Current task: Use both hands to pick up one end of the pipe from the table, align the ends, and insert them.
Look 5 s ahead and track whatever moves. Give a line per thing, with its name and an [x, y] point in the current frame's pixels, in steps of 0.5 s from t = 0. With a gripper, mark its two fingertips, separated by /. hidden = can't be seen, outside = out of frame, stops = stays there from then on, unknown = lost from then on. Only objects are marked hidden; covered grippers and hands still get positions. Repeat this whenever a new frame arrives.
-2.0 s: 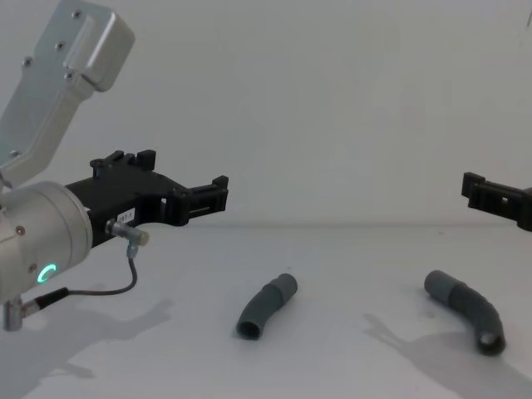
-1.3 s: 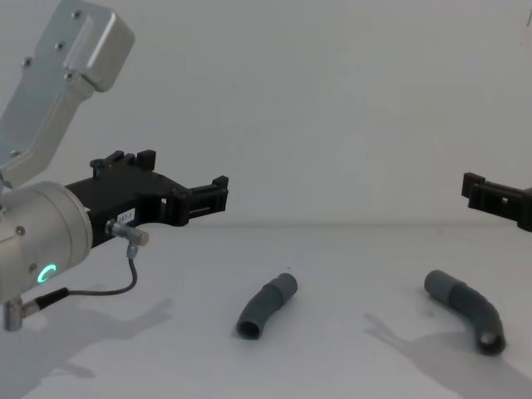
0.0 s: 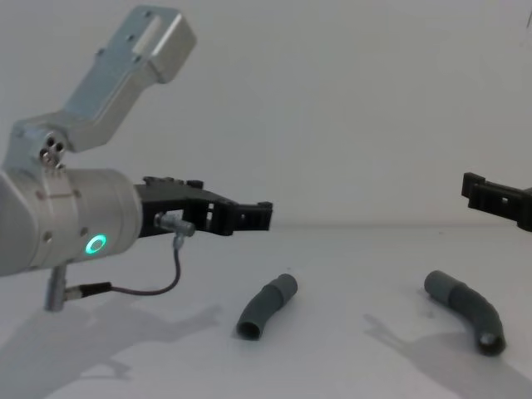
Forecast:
gray corrugated hose with white connector: [266, 304] [266, 304] [266, 304] [266, 304] [266, 304] [266, 304] [263, 303] [263, 303] [259, 300] stops
robot's left gripper: [211, 187]/[277, 212] [246, 219]/[309, 241] [248, 246]/[310, 264] [250, 247]/[311, 265] [245, 256]/[304, 276] [241, 266]/[298, 287] [247, 273]/[303, 294] [254, 283]/[302, 300] [267, 290]/[290, 299] stops
robot's right gripper: [460, 185]/outside [460, 185]/outside [460, 185]/outside [460, 185]/outside [460, 185]/outside [460, 185]/outside [460, 185]/outside [460, 185]/outside [460, 185]/outside [452, 194]/[525, 179] [450, 236]/[517, 216]

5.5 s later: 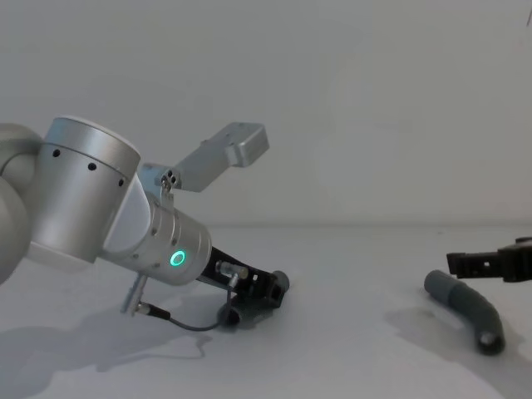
gray corrugated hose with white connector: [255, 298] [255, 298] [255, 298] [255, 298] [255, 298] [255, 298] [255, 298] [255, 298] [265, 285] [274, 262] [273, 238]
gray corrugated hose with socket end: [471, 307] [471, 307] [471, 307] [471, 307] [471, 307] [471, 307] [461, 308] [461, 308] [460, 273] [464, 228] [476, 188]
robot's left gripper: [269, 292]/[288, 299] [269, 292]/[288, 299] [269, 292]/[288, 299] [269, 292]/[288, 299] [269, 292]/[288, 299] [269, 292]/[288, 299] [269, 292]/[288, 299] [269, 292]/[288, 299] [274, 290]/[294, 297] [301, 250]/[319, 258] [303, 231]/[318, 242]
robot's right gripper: [447, 264]/[512, 246] [433, 278]/[497, 266] [425, 290]/[489, 282] [423, 301]/[487, 293] [424, 308]/[487, 300] [427, 308]/[481, 301] [442, 306]/[466, 303] [446, 305]/[464, 303] [444, 282]/[462, 280] [446, 215]/[464, 213] [459, 172]/[476, 167]

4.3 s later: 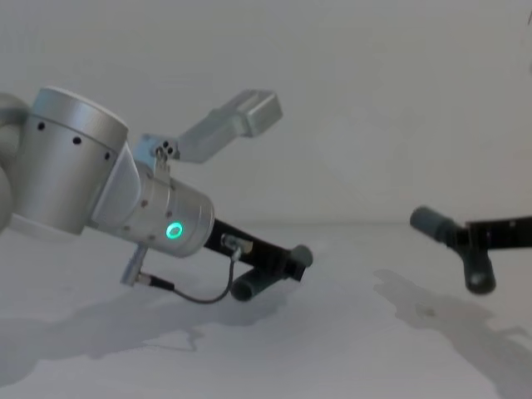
gray corrugated hose with white connector: [274, 271] [273, 247] [269, 226] [269, 214] [273, 209] [279, 212] [279, 219] [279, 226] [281, 229] stops
gray corrugated hose with socket end: [460, 244] [471, 204] [482, 174] [481, 187] [482, 213] [486, 237] [487, 247] [484, 244] [479, 242] [475, 242] [472, 241]
robot's left gripper: [291, 267]/[309, 275] [306, 235]/[323, 245] [294, 226]/[307, 238] [294, 215]/[304, 228] [301, 210]/[308, 224] [310, 214]/[314, 228] [310, 224]/[312, 238] [309, 230]/[310, 245] [312, 233]/[313, 248] stops
robot's right gripper: [444, 242]/[462, 240] [454, 182]/[471, 178] [465, 172]/[480, 165] [468, 190]/[478, 180] [474, 217]/[476, 204] [485, 245]/[482, 230] [484, 256]/[480, 240] [481, 249]/[477, 234] [475, 246]/[472, 231] [468, 251]/[465, 236] [464, 252]/[462, 237]

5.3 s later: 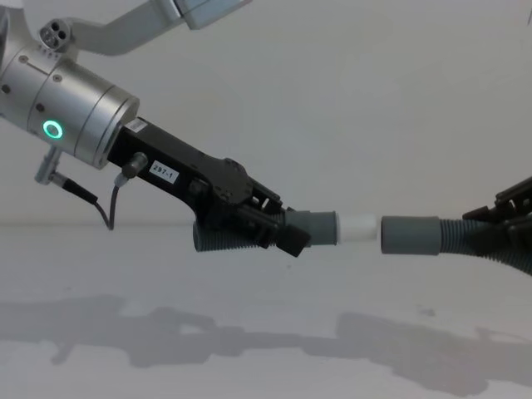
gray corrugated hose with white connector: [283, 231] [286, 231] [288, 232] [288, 233] [280, 239] [275, 242] [275, 241] [279, 239] [283, 239] [290, 239] [297, 238]
gray corrugated hose with socket end: [471, 240] [472, 238] [473, 237] [473, 236] [471, 238] [470, 242] [468, 245] [466, 247] [463, 247] [461, 246] [458, 244]
robot's left gripper: [314, 237]/[315, 252] [316, 240]/[317, 255] [322, 238]/[322, 254] [321, 241]/[321, 257] [312, 248]/[312, 264] [304, 250]/[305, 266] [305, 248]/[305, 264] [308, 246]/[308, 262] [312, 247]/[312, 262] [320, 247]/[321, 262] [327, 245]/[328, 260]
robot's right gripper: [464, 246]/[461, 232] [465, 240]/[462, 227] [466, 239]/[463, 227] [462, 240]/[459, 227] [463, 244]/[460, 231] [464, 248]/[460, 234] [460, 251]/[457, 237] [456, 252]/[454, 239] [452, 252]/[450, 238] [447, 251]/[445, 237] [443, 250]/[441, 237]

